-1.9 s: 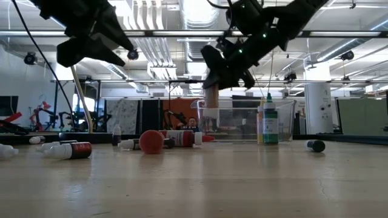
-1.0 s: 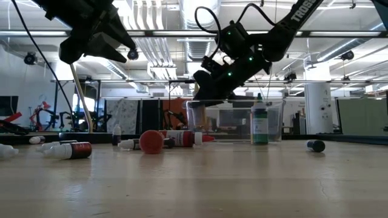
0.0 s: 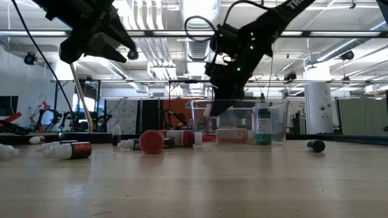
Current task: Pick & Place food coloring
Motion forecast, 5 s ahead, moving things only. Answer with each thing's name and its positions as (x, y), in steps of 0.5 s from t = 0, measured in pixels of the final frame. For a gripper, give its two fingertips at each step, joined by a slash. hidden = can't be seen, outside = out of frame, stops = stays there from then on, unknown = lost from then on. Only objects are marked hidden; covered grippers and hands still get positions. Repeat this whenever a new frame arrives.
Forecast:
clear plastic bin: (238, 121) (238, 121) (238, 121) (239, 121) (241, 121) (236, 121) (221, 122) (207, 122) (194, 106) (193, 80) (204, 79)
light orange food coloring bottle: (235, 136) (236, 136) (237, 136) (238, 136) (238, 136) (235, 135) (224, 134) (213, 133) (194, 118) (189, 96) (205, 96)
yellow-tipped food coloring bottle: (257, 122) (257, 122) (257, 122) (258, 122) (259, 122) (255, 122) (243, 121) (231, 120) (220, 111) (215, 96) (227, 98)
green food coloring bottle: (263, 121) (263, 121) (263, 121) (264, 121) (266, 121) (262, 121) (249, 120) (237, 120) (218, 115) (207, 103) (221, 105)
robot's left gripper: (126, 57)/(135, 47) (127, 59)/(136, 49) (126, 61)/(135, 51) (126, 60)/(135, 51) (126, 60)/(135, 51) (126, 60)/(135, 51) (126, 61)/(135, 51) (125, 63)/(134, 54) (124, 64)/(133, 55) (124, 65)/(133, 55) (121, 71)/(129, 60)
robot's right gripper: (212, 117)/(216, 116) (219, 125)/(224, 126) (220, 126)/(225, 125) (228, 136)/(228, 135) (221, 114)/(223, 115) (216, 98)/(217, 97) (217, 119)/(216, 116) (202, 117)/(202, 117) (188, 86)/(188, 86) (190, 56)/(190, 56) (205, 32)/(205, 32)

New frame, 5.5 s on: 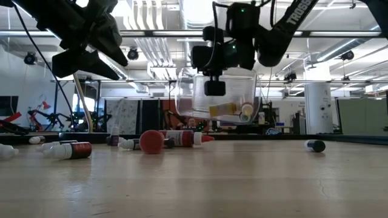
clear plastic bin: (218, 96) (234, 99) (244, 95) (249, 112) (246, 121) stops
light orange food coloring bottle: (226, 110) (208, 136) (204, 137) (200, 138) hidden hidden hidden hidden hidden hidden hidden
yellow-tipped food coloring bottle: (247, 110) (245, 138) (242, 140) (245, 140) (247, 140) (247, 140) (247, 140) (246, 140) (247, 140) hidden hidden
green food coloring bottle: (245, 117) (237, 137) (225, 138) (218, 138) (211, 138) stops
robot's left gripper: (119, 74)/(127, 63) (117, 74)/(125, 63) (117, 74)/(124, 63) (117, 73)/(124, 62) (118, 72)/(126, 60) (120, 71)/(128, 59) (121, 70)/(128, 59) (119, 71)/(126, 59) (118, 69)/(124, 57) (121, 67)/(127, 55) (123, 64)/(129, 52)
robot's right gripper: (196, 67)/(196, 67) (206, 88)/(206, 88) (230, 71)/(230, 71) (252, 108)/(252, 108) (237, 110)/(239, 110) (243, 68)/(251, 70) (272, 87)/(288, 94) (244, 133)/(263, 135) (248, 151)/(265, 151) (315, 77)/(324, 81) outside

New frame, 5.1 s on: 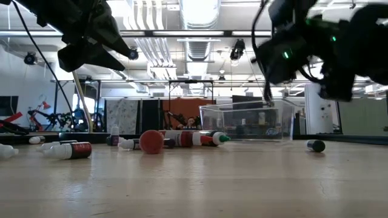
red-orange food coloring bottle: (152, 142) (152, 142) (152, 142) (152, 142) (152, 142) (152, 142) (152, 142) (148, 142) (139, 142) (138, 142) (135, 142)
small white-labeled dropper bottle: (132, 145) (132, 145) (132, 145) (132, 145) (132, 145) (132, 145) (132, 145) (129, 145) (123, 145) (120, 145) (119, 145)
robot's left gripper: (123, 64)/(130, 52) (123, 64)/(130, 52) (123, 64)/(130, 53) (123, 64)/(129, 53) (125, 73)/(132, 60) (153, 109)/(164, 99) (157, 120)/(171, 114) (149, 137)/(163, 133) (152, 142)/(160, 141) (153, 143)/(160, 141) (149, 144)/(160, 141)
robot's right gripper: outside outside outside outside (346, 68)/(348, 72) (346, 84)/(351, 87) (358, 90)/(361, 95) (376, 103)/(374, 106) (353, 105)/(354, 108) (342, 106)/(346, 109) (338, 106)/(343, 109)

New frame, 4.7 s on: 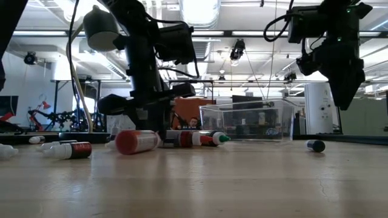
red-orange food coloring bottle: (138, 142) (132, 142) (128, 142) (130, 142) (129, 142) (131, 139) (153, 124) (148, 121) (144, 119) (146, 121) (146, 122)
robot's left gripper: (151, 143)/(162, 141) (146, 144)/(157, 142) (143, 145)/(156, 142) (135, 143)/(158, 138) (138, 143)/(153, 141) (137, 145)/(147, 143) (159, 96)/(166, 94) (146, 89)/(154, 88) (141, 108)/(149, 106) (146, 109)/(154, 108) (149, 101)/(162, 100)
robot's right gripper: (340, 106)/(344, 109) (337, 106)/(342, 109) (334, 106)/(339, 109) (333, 106)/(338, 109) (331, 106)/(336, 109) (331, 106)/(336, 109) (332, 106)/(336, 109) (328, 108)/(333, 109) stops

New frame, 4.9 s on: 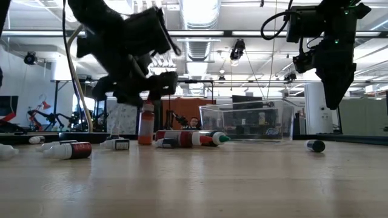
dark red food coloring bottle: (183, 139) (183, 139) (183, 139) (183, 139) (185, 139) (187, 139) (191, 134) (226, 112) (309, 85) (329, 98) (338, 113)
robot's left gripper: (148, 105)/(161, 104) (160, 67)/(172, 63) (133, 55)/(143, 46) (95, 74)/(99, 67) (87, 79)/(90, 70) (89, 76)/(93, 69) (89, 78)/(93, 71) (90, 76)/(94, 70) stops
robot's right gripper: (331, 108)/(333, 109) (299, 94)/(295, 100) (246, 68)/(245, 76) (211, 111)/(215, 113) (193, 135)/(195, 133) (197, 139)/(202, 137) (195, 144)/(201, 143) (242, 88)/(249, 94) (317, 56)/(329, 62) (338, 64)/(353, 69) (335, 70)/(354, 77)

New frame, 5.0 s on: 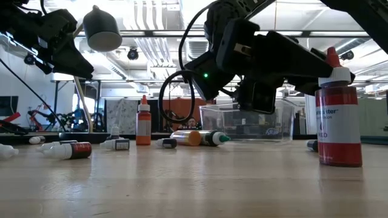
light orange food coloring bottle: (186, 138) (186, 138) (186, 138) (186, 138) (186, 138) (186, 138) (186, 138) (184, 138) (180, 138) (176, 138) (161, 139)
green food coloring bottle: (210, 138) (210, 138) (210, 138) (210, 138) (210, 138) (210, 138) (211, 138) (207, 138) (203, 133) (199, 127) (233, 100)
small dark dropper bottle: (166, 144) (166, 144) (166, 144) (166, 144) (166, 144) (166, 144) (166, 144) (166, 144) (166, 144) (166, 144) (135, 144)
robot's right gripper: (335, 70)/(354, 77) (294, 84)/(309, 91) (183, 103)/(193, 103) (206, 91)/(217, 92) (225, 107)/(232, 107) (223, 136)/(231, 134) (215, 133)/(225, 132) (213, 138)/(221, 137) (202, 136)/(209, 135) (207, 126)/(212, 125) (254, 76)/(263, 81)

